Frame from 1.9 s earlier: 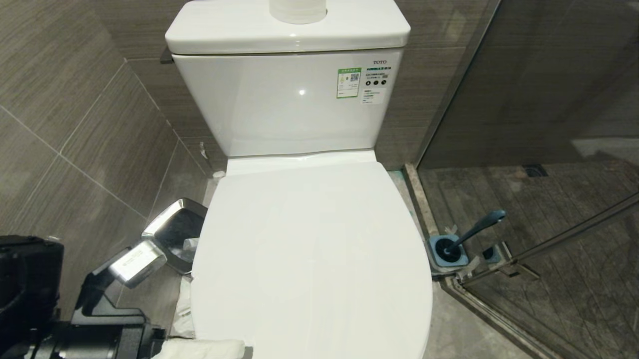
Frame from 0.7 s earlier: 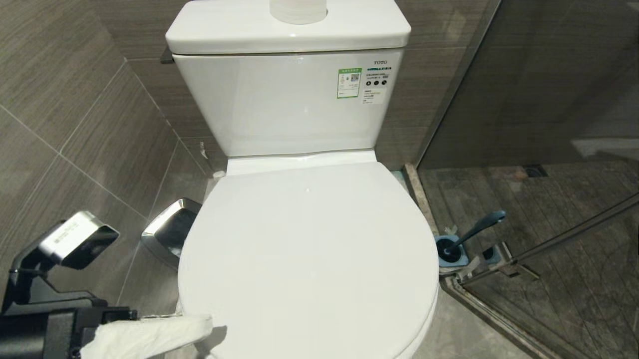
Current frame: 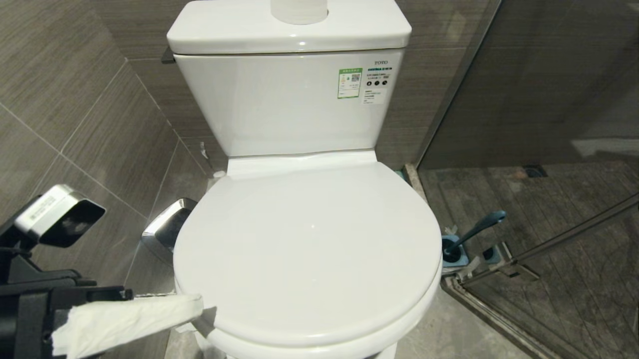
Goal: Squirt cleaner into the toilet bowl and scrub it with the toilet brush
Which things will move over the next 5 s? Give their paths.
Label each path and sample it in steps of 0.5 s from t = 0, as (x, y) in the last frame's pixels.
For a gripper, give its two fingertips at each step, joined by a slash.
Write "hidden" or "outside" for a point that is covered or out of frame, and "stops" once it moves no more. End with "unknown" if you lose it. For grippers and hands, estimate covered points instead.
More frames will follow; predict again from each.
white toilet lid: (308, 249) (305, 207) (302, 174) (295, 129) (291, 96) (289, 84) (287, 73) (288, 68) stops
white toilet seat: (309, 260) (305, 224) (301, 190) (294, 140) (290, 104) (289, 91) (288, 77) (289, 71) stops
robot's left gripper: (216, 287)/(203, 298) (216, 236)/(200, 228) (210, 199)/(181, 165) (203, 157)/(176, 105) (195, 111)/(170, 41) (181, 66)/outside (178, 49)/outside (180, 47)/outside (189, 46)/outside (183, 41)/outside (134, 102)/(149, 43)

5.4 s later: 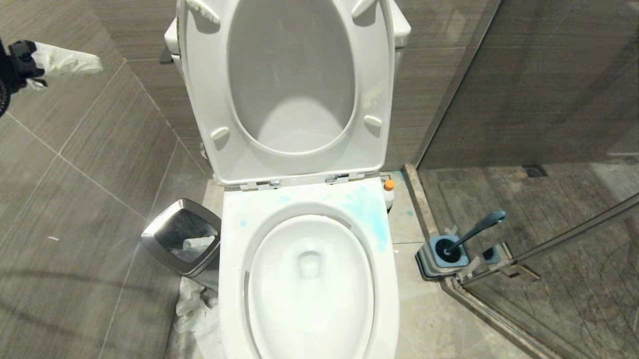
robot's left gripper: (42, 79)/(99, 61) outside outside outside outside outside outside outside outside outside outside

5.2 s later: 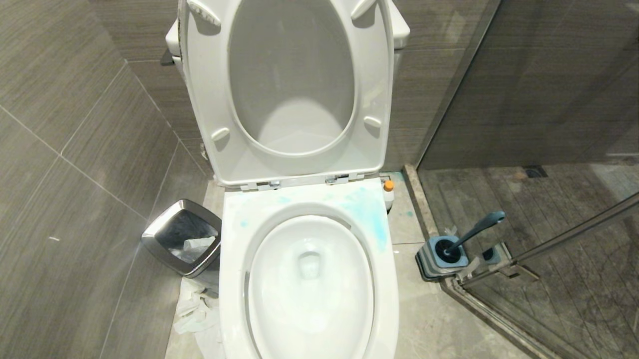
white toilet lid: (286, 68) (286, 68) (286, 68) (286, 68) (286, 68) (284, 58) (278, 36) (268, 13) (258, 0) (254, 0) (250, 0)
white toilet seat: (290, 71) (290, 71) (290, 71) (290, 71) (290, 71) (287, 61) (280, 39) (270, 16) (260, 3) (256, 2) (252, 1)
white cleaner bottle with orange cap: (385, 197) (385, 197) (385, 197) (385, 197) (385, 197) (387, 191) (392, 176) (399, 159) (406, 146) (410, 139) (414, 132)

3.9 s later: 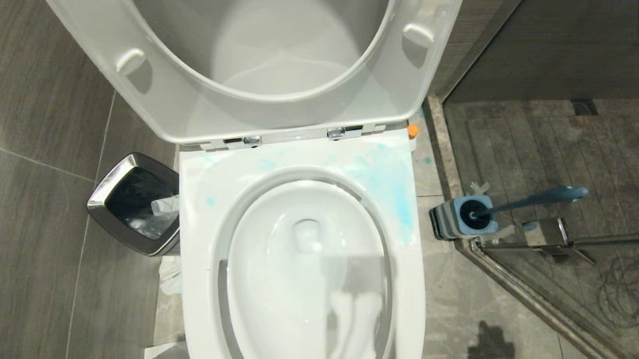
white toilet lid: (260, 0) (255, 0) (251, 0) stops
white toilet seat: (262, 3) (257, 2) (253, 1) stops
white cleaner bottle with orange cap: (404, 148) (409, 141) (413, 134) (417, 128) stops
robot's right gripper: outside outside outside outside (595, 298)/(596, 297) (480, 226)/(481, 226) (454, 205)/(455, 205) (448, 209)/(449, 209) (425, 198)/(445, 195) (408, 180)/(441, 176) (399, 164)/(435, 158)

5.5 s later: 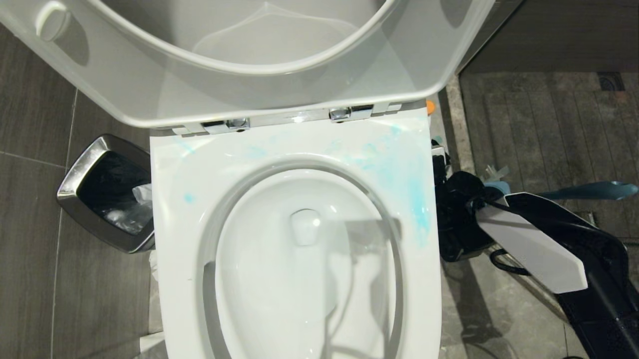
robot's right gripper: (394, 151)/(433, 143) (393, 140)/(433, 133) (391, 145)/(429, 136) (401, 143)/(420, 138) (404, 140)/(421, 137) (401, 150)/(416, 146) (401, 167)/(402, 166) (402, 162)/(403, 162) (415, 149)/(416, 148) (424, 132)/(425, 132) (421, 133)/(421, 133)

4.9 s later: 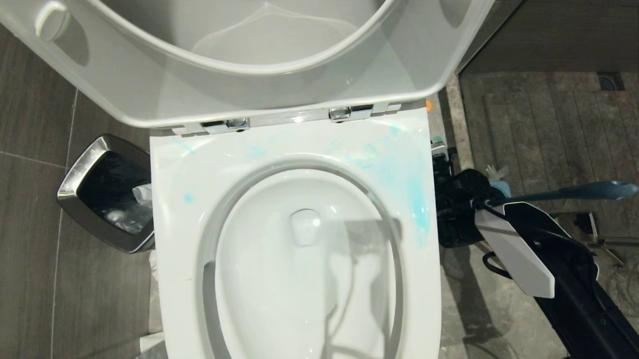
robot's right gripper: (421, 132)/(422, 132) (414, 169)/(414, 168) (409, 168)/(409, 167) (413, 140)/(413, 140) (415, 132)/(416, 132) (418, 136)/(419, 136) (412, 170)/(413, 170) (411, 184)/(412, 184) (411, 181)/(412, 181) (407, 179)/(417, 178) (399, 160)/(429, 161)

